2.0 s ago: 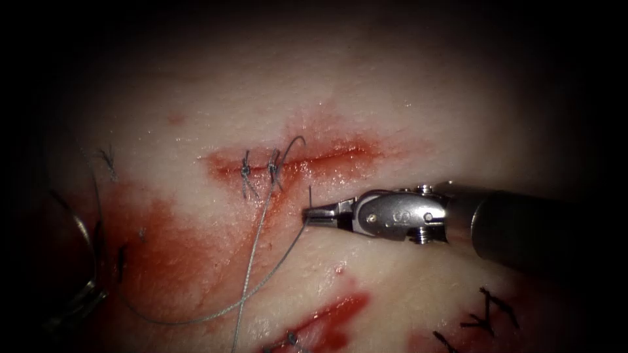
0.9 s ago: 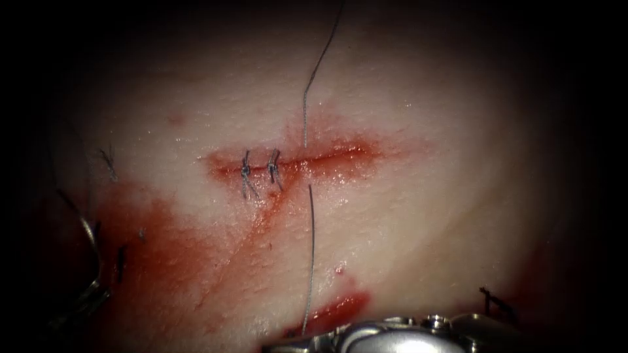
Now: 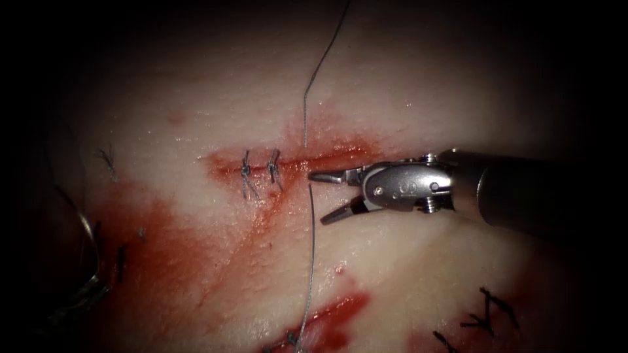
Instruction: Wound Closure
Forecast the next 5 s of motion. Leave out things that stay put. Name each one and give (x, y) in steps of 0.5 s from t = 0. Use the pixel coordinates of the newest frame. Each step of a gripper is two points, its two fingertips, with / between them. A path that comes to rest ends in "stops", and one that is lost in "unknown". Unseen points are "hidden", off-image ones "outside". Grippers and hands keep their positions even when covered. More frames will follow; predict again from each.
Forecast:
grey suture thread: (311, 191) (309, 191) (309, 196) (308, 202) (308, 206) (309, 206) (310, 206) (312, 211) (311, 227) (317, 233) (319, 233)
right gripper: (309, 176)/(322, 221) (300, 195)/(300, 203) (296, 251)/(297, 256) (293, 307)/(294, 309) (290, 342)/(292, 343) (291, 293)/(293, 296) (292, 244)/(294, 250) (295, 217)/(296, 225) (293, 261)/(294, 269) (319, 233)/(328, 274) (340, 166)/(338, 211)

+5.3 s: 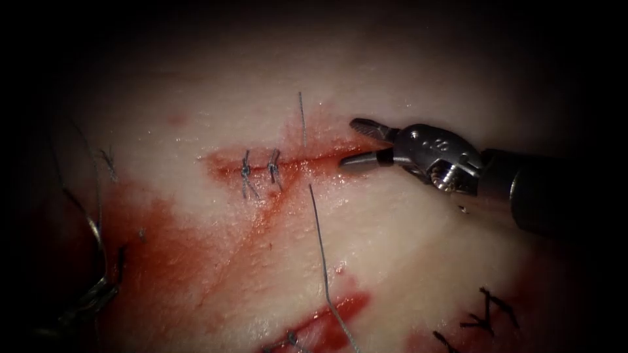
grey suture thread: (320, 233) (320, 233) (320, 233) (320, 235) (318, 229) (318, 227) (312, 223) (310, 220) stops
curved suture needle: (94, 229) (97, 229) (99, 229) (99, 229) (99, 229) (92, 220) (88, 116) (105, 80) (137, 88) stops
left gripper: (107, 278)/(118, 289) (110, 278)/(121, 290) (112, 278)/(123, 290) (112, 278)/(123, 290) (112, 278)/(123, 290) (106, 270)/(117, 280) (102, 141)/(113, 152) (105, 82)/(125, 108) (111, 69)/(148, 121) (110, 102)/(152, 169) (235, 176)/(239, 197)
right gripper: (351, 123)/(339, 164) (330, 111)/(319, 141) (307, 103)/(294, 125) (284, 117)/(282, 123) (285, 96)/(284, 103) (286, 93)/(286, 100) (326, 93)/(325, 123) (344, 99)/(344, 139) (347, 108)/(348, 151) (347, 114)/(348, 156) (357, 125)/(363, 171)

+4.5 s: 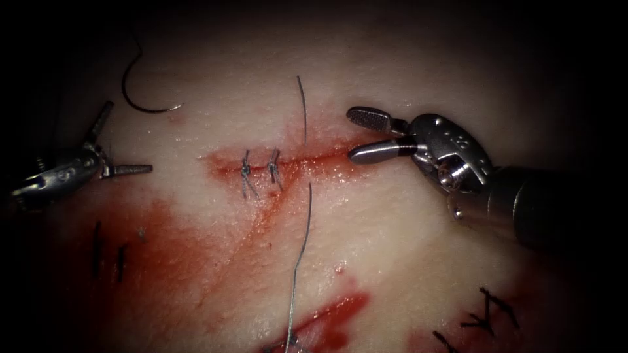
grey suture thread: (309, 218) (309, 218) (309, 218) (309, 218) (309, 218) (297, 219) (281, 221) (286, 223) (300, 224) (315, 225) (326, 222)
left gripper: (110, 102)/(152, 169) (235, 176)/(239, 197) (263, 228)/(261, 253) (291, 280)/(283, 309) (310, 323)/(303, 345) (312, 321)/(311, 328) (310, 289)/(310, 297) (312, 284)/(310, 297) (311, 276)/(304, 302) (310, 268)/(299, 308) (309, 276)/(296, 322)
right gripper: (347, 114)/(348, 156) (357, 125)/(363, 171) (356, 127)/(361, 173) (355, 129)/(359, 175) (353, 131)/(357, 177) (346, 144)/(352, 192) (314, 170)/(324, 222) (283, 182)/(294, 229) (295, 181)/(302, 213) (306, 180)/(309, 197) (316, 166)/(317, 174)

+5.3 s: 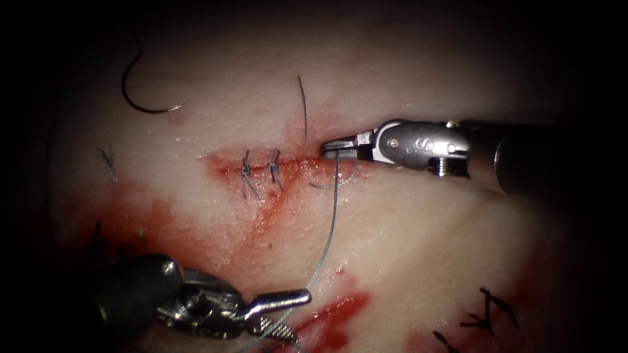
grey suture thread: (329, 216) (329, 216) (290, 211) (260, 186) (250, 176) (251, 168) (253, 161) (258, 162) (262, 176) (270, 186) (248, 173)
left gripper: (309, 295)/(296, 338) (313, 320)/(308, 338) (278, 271)/(277, 284) (239, 222)/(241, 230) (213, 221)/(215, 229) (219, 207)/(221, 216) (229, 191)/(231, 200) (251, 172)/(253, 180) (284, 172)/(286, 180) (304, 192)/(305, 201) (301, 152)/(301, 161)
right gripper: (321, 147)/(321, 155) (321, 145)/(321, 153) (323, 157)/(323, 165) (320, 172)/(320, 181) (350, 152)/(356, 212) (338, 136)/(341, 166) (320, 124)/(320, 131) (279, 130)/(279, 138) (263, 130)/(264, 139) (260, 108)/(263, 154) (257, 126)/(264, 174)

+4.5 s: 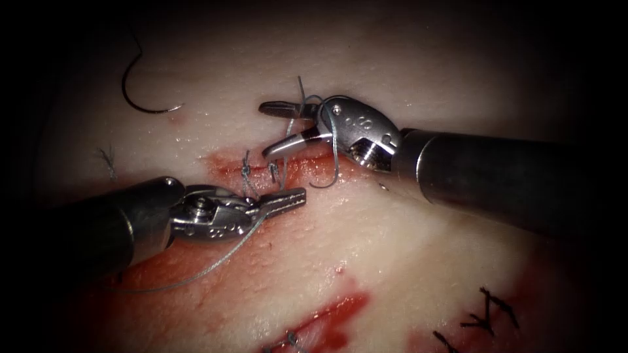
grey suture thread: (270, 186) (248, 173) (230, 158) (227, 146) (235, 165) (242, 184) (260, 197) (264, 201) (262, 200) stops
left gripper: (304, 192)/(305, 201) (301, 152)/(301, 161) (297, 114)/(297, 123) (293, 95)/(293, 104) (291, 119)/(292, 128) (288, 143)/(290, 151) (298, 165)/(301, 173) (303, 165)/(307, 173) (306, 155)/(310, 163) (312, 149)/(316, 156) (311, 146)/(315, 154)
right gripper: (260, 108)/(263, 154) (257, 126)/(264, 174) (255, 147)/(266, 194) (254, 168)/(272, 210) (261, 147)/(271, 188) (267, 126)/(271, 167) (276, 117)/(274, 153) (289, 115)/(278, 146) (300, 108)/(280, 136) (307, 101)/(281, 124) (301, 101)/(283, 115)

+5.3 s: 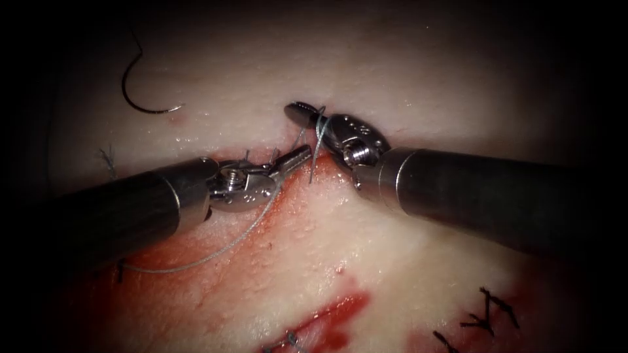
grey suture thread: (258, 196) (226, 175) (215, 145) (205, 115) (209, 97) (217, 93) (220, 93) (221, 93) (221, 108) (222, 143) (226, 167)
left gripper: (307, 146)/(311, 155) (268, 105)/(272, 116) outside outside outside outside outside outside outside (313, 54)/(316, 65) (295, 131)/(297, 143)
right gripper: (291, 103)/(286, 109) (296, 114)/(291, 120) (300, 135)/(295, 142) (304, 156)/(298, 164) (306, 177)/(300, 185) (306, 193)/(300, 200) (306, 205)/(299, 212) (302, 211)/(295, 218) (303, 231)/(289, 251) (307, 210)/(284, 246) (304, 183)/(301, 190)

